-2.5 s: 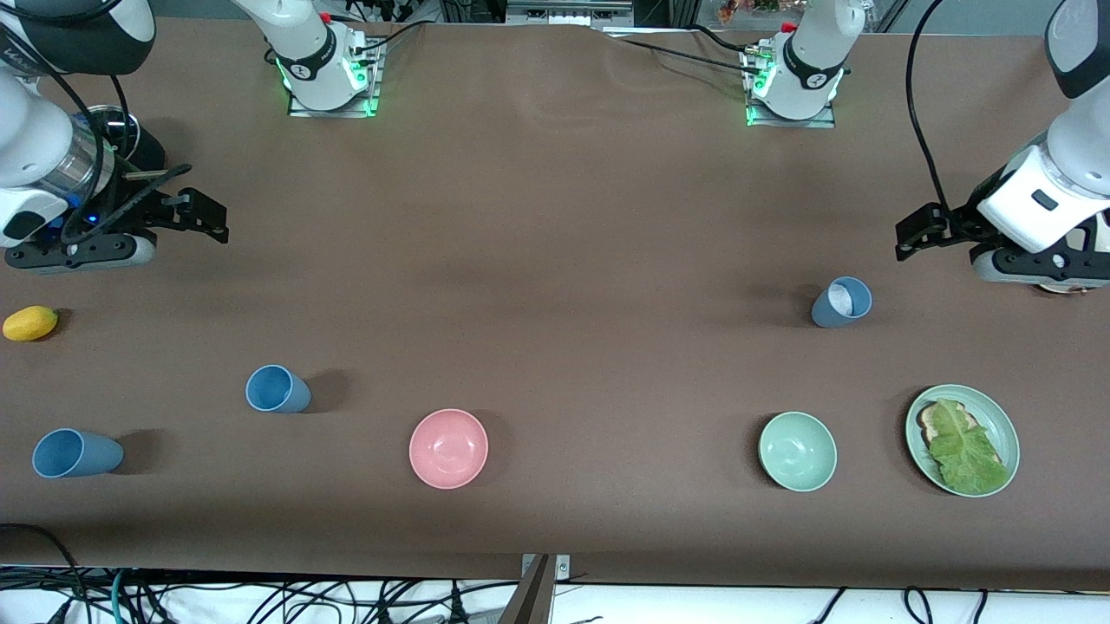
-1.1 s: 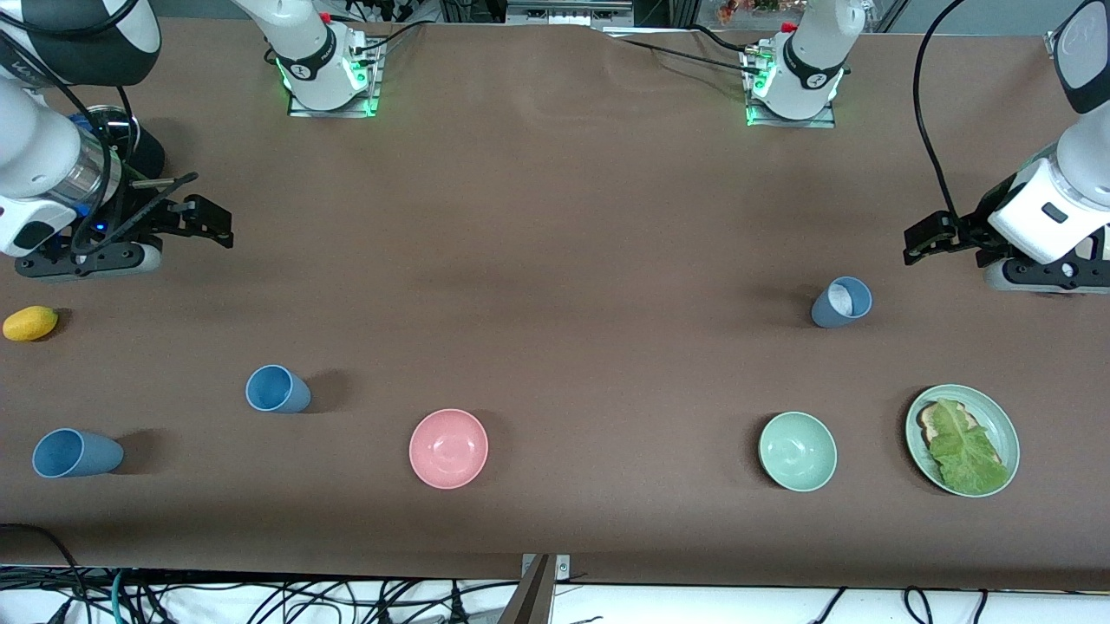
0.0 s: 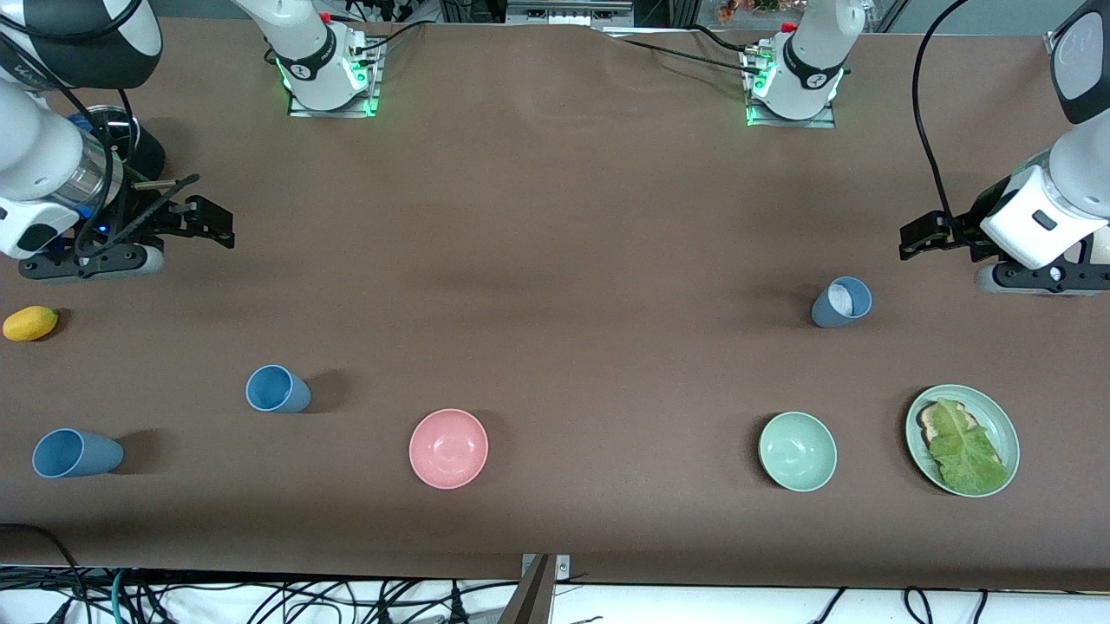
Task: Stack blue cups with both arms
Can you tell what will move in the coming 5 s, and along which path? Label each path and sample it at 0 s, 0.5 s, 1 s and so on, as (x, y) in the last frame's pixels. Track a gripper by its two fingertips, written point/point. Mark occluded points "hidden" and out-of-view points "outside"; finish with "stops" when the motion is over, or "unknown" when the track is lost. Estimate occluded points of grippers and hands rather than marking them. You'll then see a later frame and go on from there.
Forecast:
blue cup with pale interior: (841, 302) (841, 302) (841, 302) (841, 302) (841, 302) (841, 302) (841, 302) (832, 297) (781, 290) (691, 265) (627, 249)
blue cup: (277, 390) (277, 390) (277, 390) (277, 390) (277, 390) (277, 390) (277, 390) (277, 390) (278, 390) (285, 390) (332, 374)
robot's left gripper: (904, 252)/(969, 254) (904, 250)/(969, 252) (902, 252)/(967, 256) (908, 257)/(972, 261) (910, 301)/(964, 302) (855, 298)/(901, 301) (839, 291)/(869, 295) (855, 300)/(855, 300) (793, 291)/(794, 291) (702, 262)/(703, 262) (636, 244)/(637, 244)
robot's right gripper: (163, 249)/(227, 243) (164, 249)/(229, 243) (164, 248)/(229, 242) (166, 250)/(230, 244) (204, 339)/(262, 332) (248, 395)/(299, 388) (256, 387)/(306, 380) (266, 382)/(312, 375) (282, 378)/(297, 376) (293, 382)/(297, 382) (347, 364)/(351, 364)

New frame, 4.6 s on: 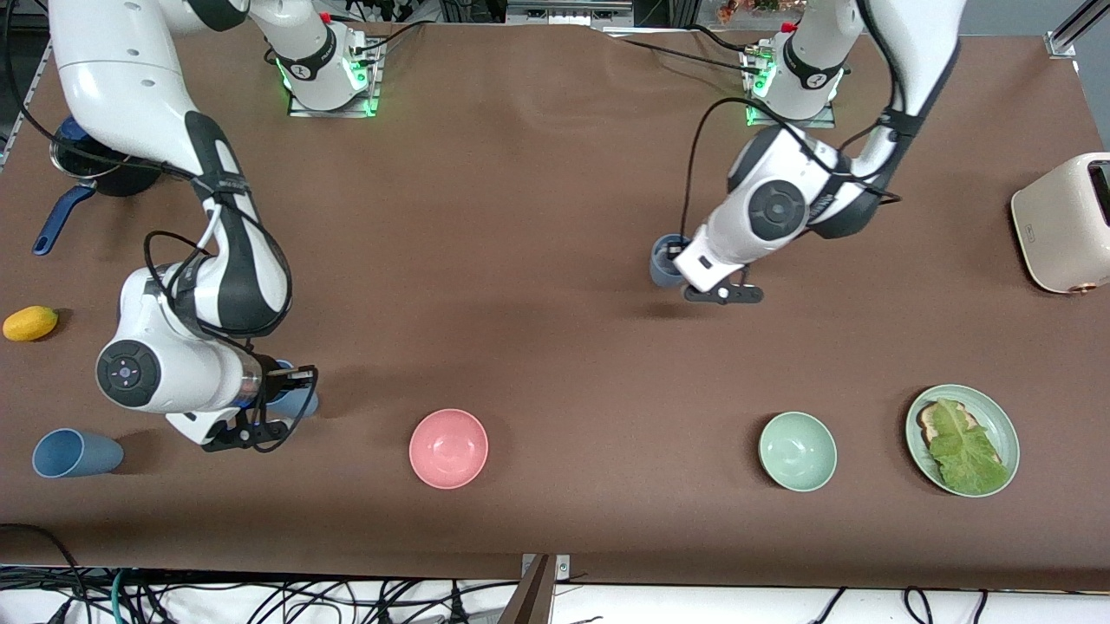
blue cup with pale interior: (673, 260) (615, 246) stops
blue cup: (286, 390) (344, 370) hidden hidden (580, 209) (608, 217) (613, 224) (613, 228) stops
robot's left gripper: (688, 260)/(689, 260) (631, 243)/(633, 243) (620, 251)/(653, 251) (717, 258)/(774, 256) (819, 267)/(880, 272) (875, 275)/(940, 283) (866, 257)/(931, 265) stops
robot's right gripper: (300, 382)/(303, 382) (361, 357)/(365, 356) (418, 319)/(422, 320) (508, 248)/(511, 249) (607, 199)/(611, 200) (632, 209)/(635, 211) (632, 209)/(635, 210) (636, 217)/(639, 219) (630, 220)/(642, 226) (583, 233)/(626, 252) (412, 271)/(472, 279)

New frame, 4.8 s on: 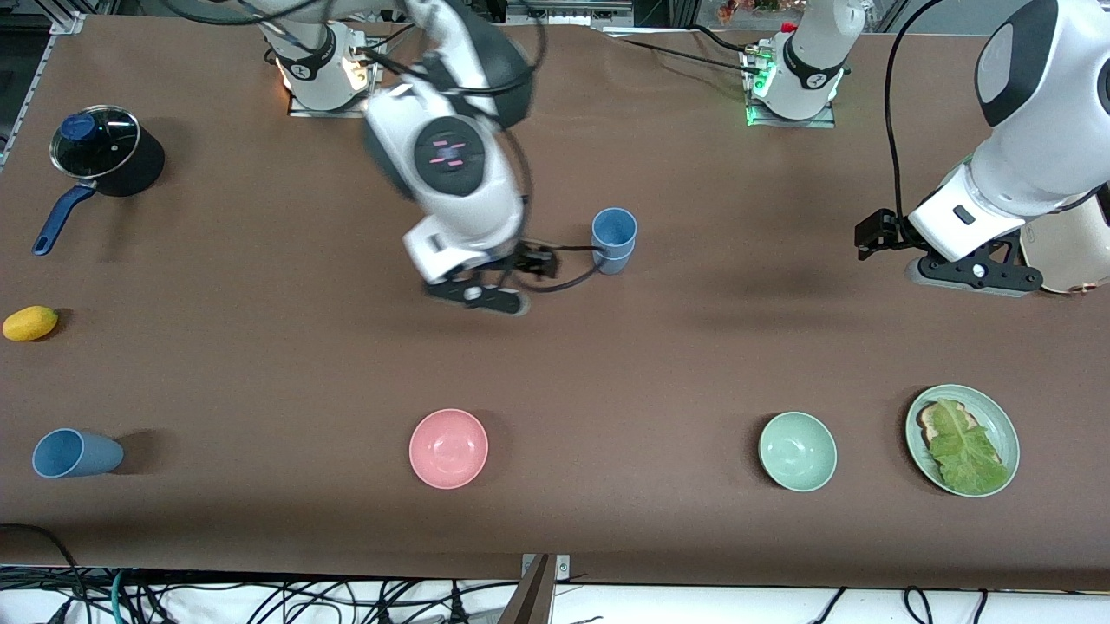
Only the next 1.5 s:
robot's right gripper: (483, 262)/(539, 275) (292, 271)/(356, 273) (177, 237)/(245, 233) (174, 234)/(243, 230)

